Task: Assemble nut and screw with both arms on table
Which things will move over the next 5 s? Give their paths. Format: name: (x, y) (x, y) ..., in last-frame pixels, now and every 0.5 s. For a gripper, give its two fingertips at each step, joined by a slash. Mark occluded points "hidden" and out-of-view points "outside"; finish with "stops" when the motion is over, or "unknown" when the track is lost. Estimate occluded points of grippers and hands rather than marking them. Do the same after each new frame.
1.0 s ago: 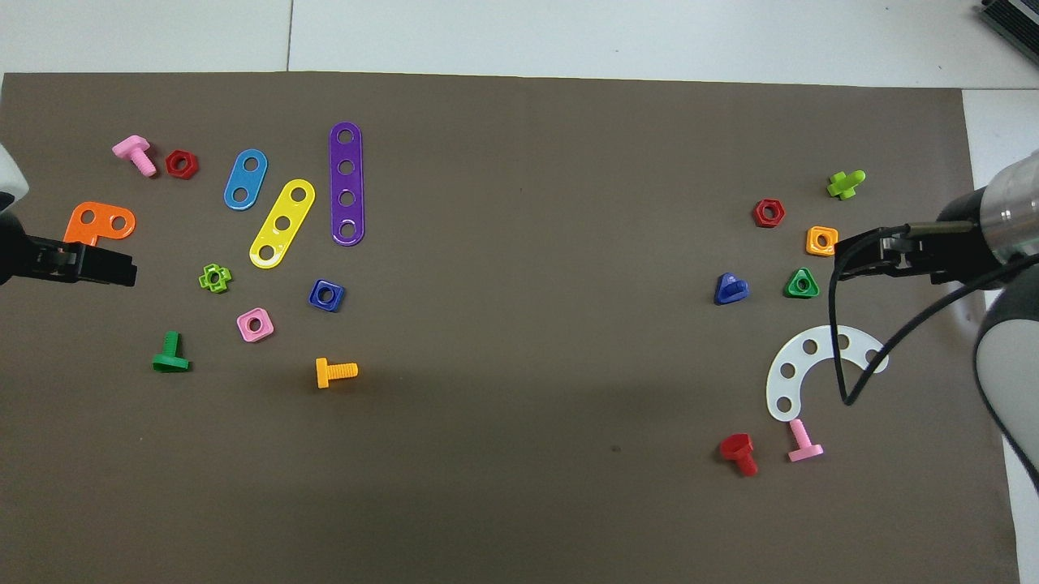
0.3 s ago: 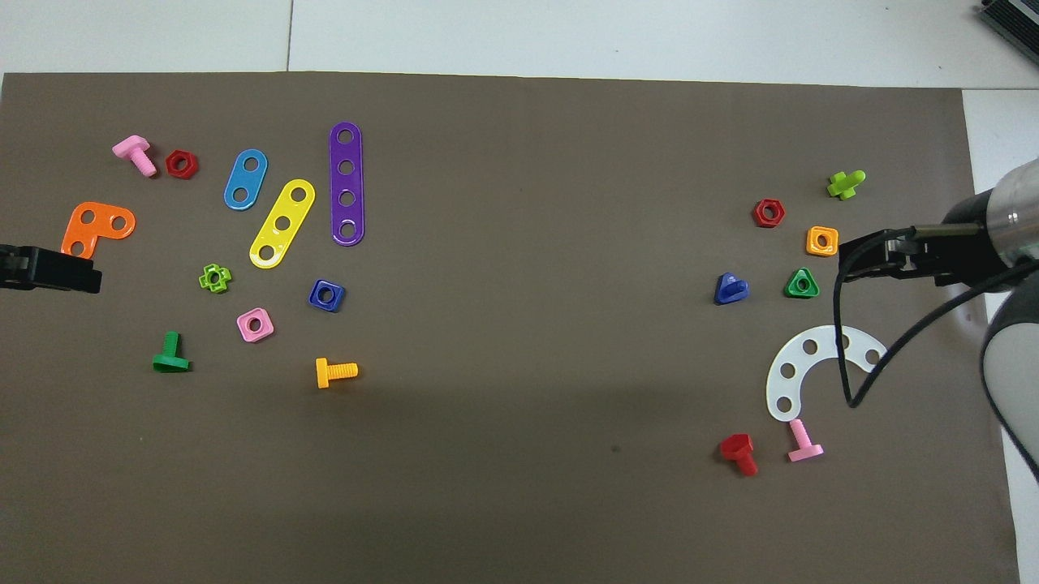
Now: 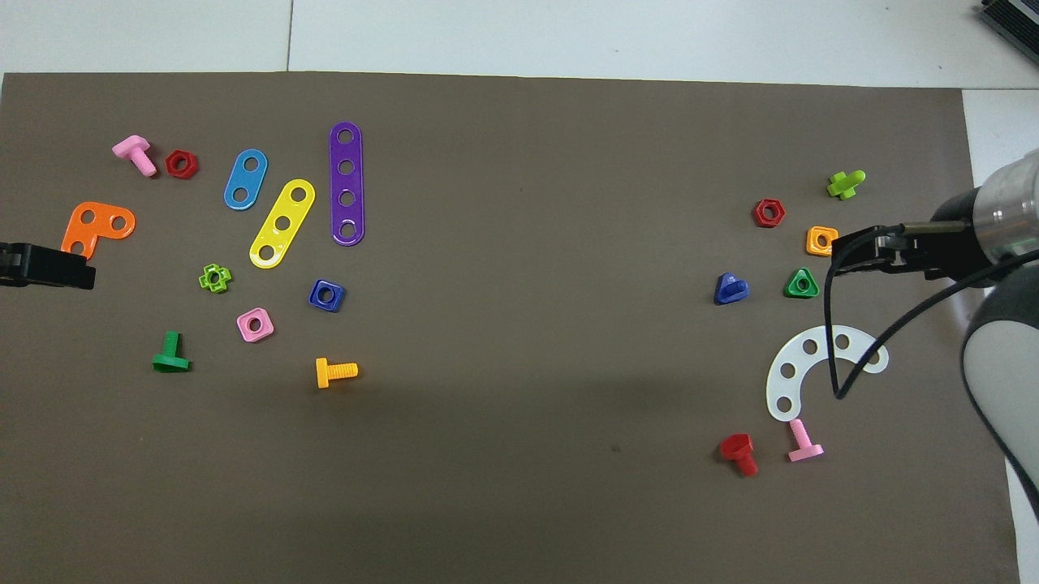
blue square nut: (326, 295) (326, 295) (326, 295) (326, 295) (326, 295) (326, 295) (329, 297) (320, 286) (318, 271) (360, 275) (410, 280)
blue triangle-head screw: (731, 289) (731, 289) (731, 289) (731, 289) (731, 289) (730, 289) (717, 287) (604, 308) hidden hidden hidden
robot's left gripper: (81, 275)/outside (137, 252)/(53, 247) (280, 252)/(213, 246) (337, 290)/(281, 271) (341, 306)/(291, 281) (343, 307)/(299, 282) (336, 301)/(310, 288) (328, 292)/(300, 285) (331, 269)/(300, 270) (371, 274)/(340, 278) (423, 275)/(393, 283)
robot's right gripper: (925, 267)/(839, 264) (874, 262)/(797, 260) (823, 259)/(757, 260) (778, 258)/(723, 261) (762, 272)/(717, 275) (752, 280)/(716, 284) (731, 278)/(720, 279) (617, 304)/(606, 304) (547, 335)/(535, 335) (541, 346)/(529, 347) (565, 346)/(525, 349)

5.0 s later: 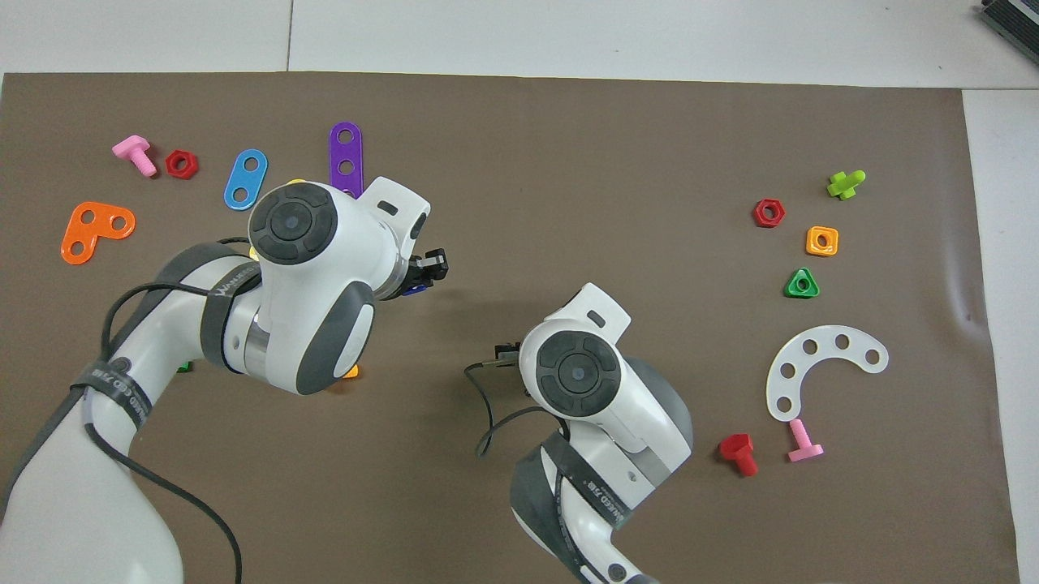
blue square nut: (412, 281) (480, 313) (515, 328) hidden hidden hidden (529, 354) stops
robot's left gripper: (425, 276)/(395, 284) (490, 307)/(461, 317) (542, 342)/(513, 352) (556, 348)/(528, 358) (549, 347)/(521, 356) (545, 352)/(518, 360) (554, 343)/(507, 357) (485, 298)/(426, 315) (346, 303)/(280, 309) (204, 319)/(128, 321) (104, 266)/(14, 269)
robot's right gripper: (567, 346)/(526, 348) (697, 320)/(627, 318) (852, 295)/(772, 289) (928, 243)/(841, 231) (932, 238)/(844, 228) (931, 251)/(845, 246) (932, 257)/(847, 250) (935, 257)/(850, 251) (945, 257)/(858, 256) (949, 265)/(861, 264) (949, 271)/(861, 269)

